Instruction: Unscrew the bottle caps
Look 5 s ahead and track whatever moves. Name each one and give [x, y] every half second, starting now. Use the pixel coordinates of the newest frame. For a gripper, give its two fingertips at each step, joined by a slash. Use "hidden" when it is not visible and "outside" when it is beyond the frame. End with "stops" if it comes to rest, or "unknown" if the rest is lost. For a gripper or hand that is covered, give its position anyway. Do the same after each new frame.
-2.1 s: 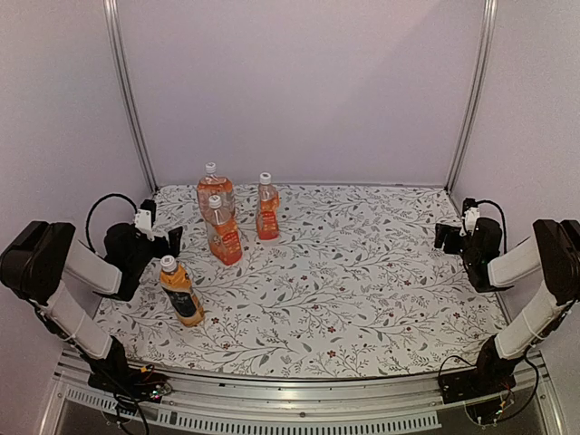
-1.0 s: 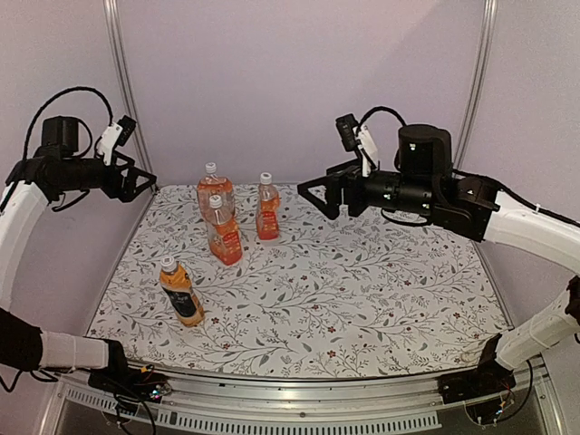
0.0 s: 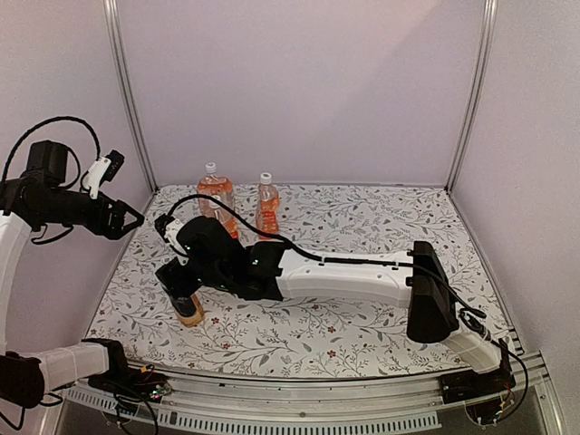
orange bottle with dark label: [182, 292] [184, 291] [197, 241] [207, 181] [195, 188] [191, 190] [188, 194] [188, 197] [188, 197] [182, 220] [176, 249]
white bottle cap: hidden hidden [207, 201] [244, 133] [228, 146] [222, 155] [222, 172] [231, 183] [231, 182] [226, 211] hidden
robot's left gripper: [117, 207]/[142, 220] [119, 208]/[143, 221] [142, 197]/[150, 217] [166, 192]/[169, 238] [192, 182]/[207, 217] [188, 184]/[198, 206] [180, 181]/[188, 203] [182, 180]/[189, 202] [183, 179]/[190, 201] [183, 192]/[188, 215] [186, 258]/[182, 282]
robot's right gripper: [159, 274]/[183, 256] [167, 270]/[175, 264] [213, 190]/[223, 187] [226, 138]/[235, 140] [208, 156]/[217, 159] [202, 158]/[229, 163] [232, 173]/[266, 170] [230, 178]/[250, 178] [227, 183]/[238, 183] [223, 198]/[230, 197] [221, 274]/[221, 257]

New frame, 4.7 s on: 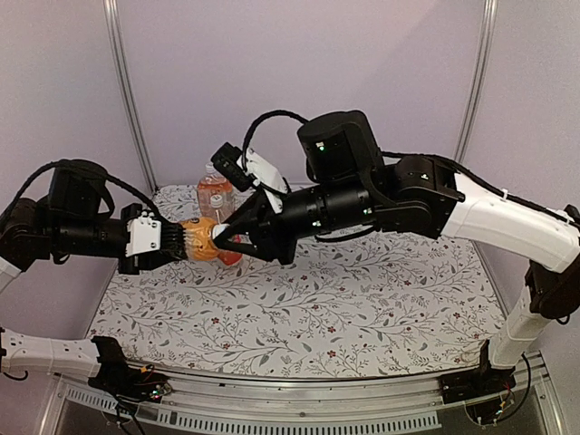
orange bottle with dark label: [177, 241] [176, 255] [181, 239] [188, 214] [187, 219] [177, 254] [175, 262] [184, 236] [188, 224] [181, 247] [174, 269]
white bottle cap: [221, 236] hidden hidden [229, 202] [229, 210] [223, 252] hidden hidden [231, 206] hidden hidden
robot's left gripper: [183, 232]/[182, 257] [186, 262]/[182, 286] [190, 230]/[191, 253] [187, 202]/[192, 225] [186, 204]/[191, 226] [186, 253]/[183, 277] [186, 258]/[182, 282] [190, 216]/[193, 238] [187, 202]/[192, 224] [186, 203]/[191, 225] [184, 265]/[179, 288]
robot's right gripper: [215, 246]/[221, 235] [222, 273]/[220, 256] [220, 256]/[240, 200] [222, 205]/[245, 202] [222, 210]/[229, 210] [215, 273]/[218, 258] [219, 297]/[216, 235] [227, 235]/[259, 197] [227, 205]/[247, 203] [228, 211]/[235, 210] [220, 287]/[221, 272]

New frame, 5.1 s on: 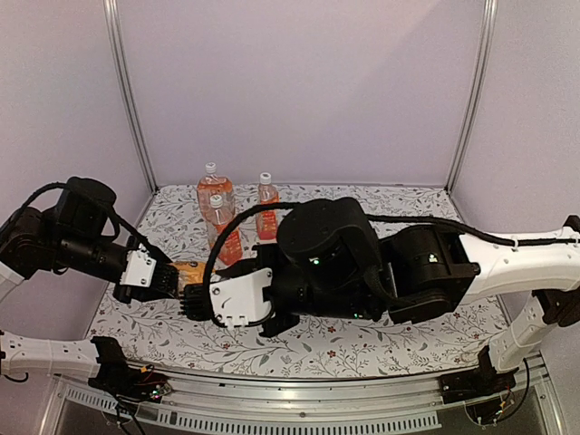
orange bottle with dark label: [172, 275] [173, 272] [188, 243] [190, 224] [186, 227] [177, 251] [170, 273] [170, 257] [170, 241] [161, 245] [156, 252]
white bottle cap: hidden [217, 273] [231, 236] [230, 212] [227, 217] [220, 250] [216, 287] hidden hidden hidden hidden
robot's left gripper: [183, 273]/[177, 296] [182, 276]/[176, 298] [188, 229]/[191, 250] [185, 208]/[190, 228] [184, 207]/[189, 227] [182, 246]/[180, 268] [180, 275]/[174, 296] [184, 257]/[184, 278] [176, 240]/[184, 253] [169, 248]/[177, 258] [166, 251]/[173, 260]
robot's right gripper: [219, 295]/[218, 280] [225, 303]/[213, 265] [234, 226]/[265, 184] [225, 209]/[246, 209] [226, 211]/[234, 212] [215, 265]/[221, 252] [223, 298]/[219, 283] [308, 206]/[315, 195] [346, 277]/[355, 275] [340, 309]/[348, 306] [321, 301]/[348, 291]

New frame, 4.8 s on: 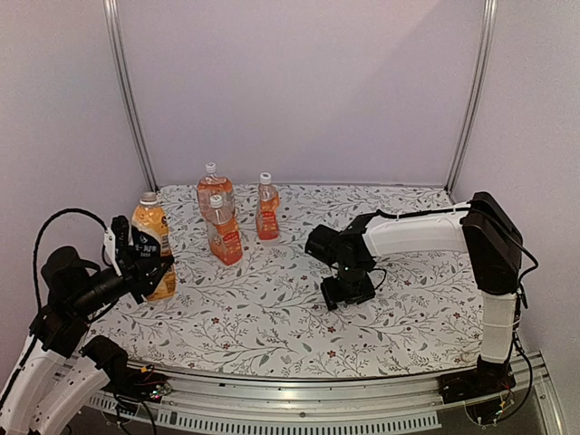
orange bottle with dark label: [154, 247] [159, 261] [161, 265] [163, 268] [212, 266] [313, 224] [357, 206] [346, 206] stops
robot's left gripper: [164, 249]/[172, 257] [173, 262]/[177, 274] [175, 266]/[177, 279] [178, 271]/[180, 282] [172, 256]/[180, 287] [168, 251]/[179, 280] [166, 249]/[179, 275] stops
robot's right gripper: [331, 310]/[355, 303] [225, 252]/[256, 235] [139, 206]/[162, 198] [149, 226]/[155, 223] [169, 235]/[177, 232] [306, 184]/[315, 181] [351, 170]/[359, 168] [343, 176]/[351, 175] [333, 179]/[358, 177] [326, 162]/[355, 159] [258, 159]/[288, 155]

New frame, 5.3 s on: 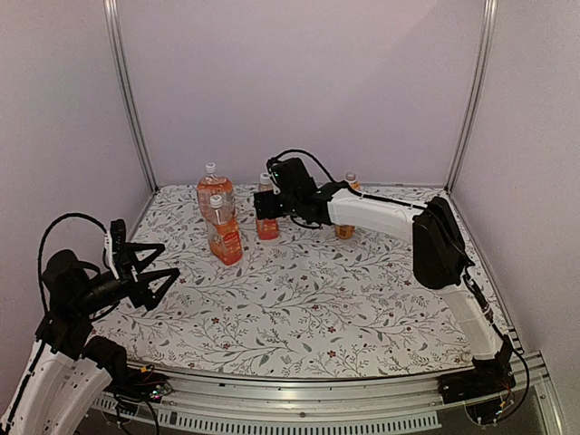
clear bottle with orange label: [267, 209] [265, 209] [262, 213] [245, 242] [228, 272] [208, 286] [194, 280] [184, 255] [167, 222] [171, 224] [172, 258]
white bottle cap: [266, 178] [263, 178] [260, 181] [238, 205] [216, 230] [194, 241] [183, 236] [186, 222] [185, 206] [192, 210] [197, 247]
robot's left gripper: [162, 247]/[177, 270] [162, 246]/[177, 270] [162, 246]/[177, 270] [163, 248]/[178, 272] [176, 261]/[179, 293] [183, 271]/[176, 308] [182, 275]/[179, 290] [164, 233]/[170, 246] [153, 216]/[159, 229] [158, 217]/[163, 231] [159, 234]/[163, 249]
robot's right gripper: [256, 203]/[284, 198] [260, 203]/[275, 200] [260, 205]/[275, 202] [268, 165]/[284, 158] [233, 266]/[239, 246] [211, 280]/[215, 259] [203, 286]/[206, 264] [219, 226]/[245, 208] [186, 200]/[214, 194] [184, 212]/[200, 210] [187, 235]/[196, 231]

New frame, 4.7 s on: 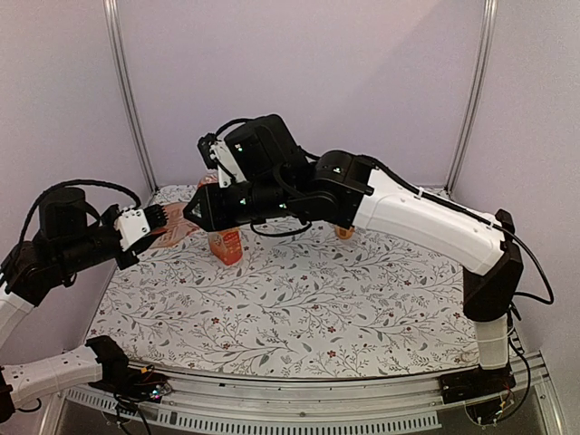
clear bottle with orange label: [172, 224] [172, 276] [177, 305] [178, 275] [172, 239] [172, 238] [173, 239] [173, 259] [177, 299] [176, 290] [177, 260]
white bottle cap: [195, 211] [197, 265] [196, 296] [199, 258] [194, 218] [194, 217] [195, 219] [194, 244] [196, 294] hidden hidden
robot's left gripper: [158, 217]/[164, 231] [164, 265]/[165, 281] [168, 295]/[164, 311] [168, 266]/[168, 282] [161, 231]/[166, 246] [163, 230]/[167, 245] [163, 230]/[168, 245] [166, 259]/[167, 274] [167, 292]/[164, 309] [167, 278]/[166, 295] [167, 247]/[171, 261]
robot's right gripper: [188, 213]/[197, 212] [195, 272]/[201, 264] [197, 308]/[193, 293] [199, 297]/[205, 235] [186, 201]/[221, 195] [192, 222]/[206, 220] [192, 218]/[204, 217] [196, 263]/[200, 257] [198, 312]/[195, 300] [215, 323]/[206, 259] [181, 217]/[218, 201]

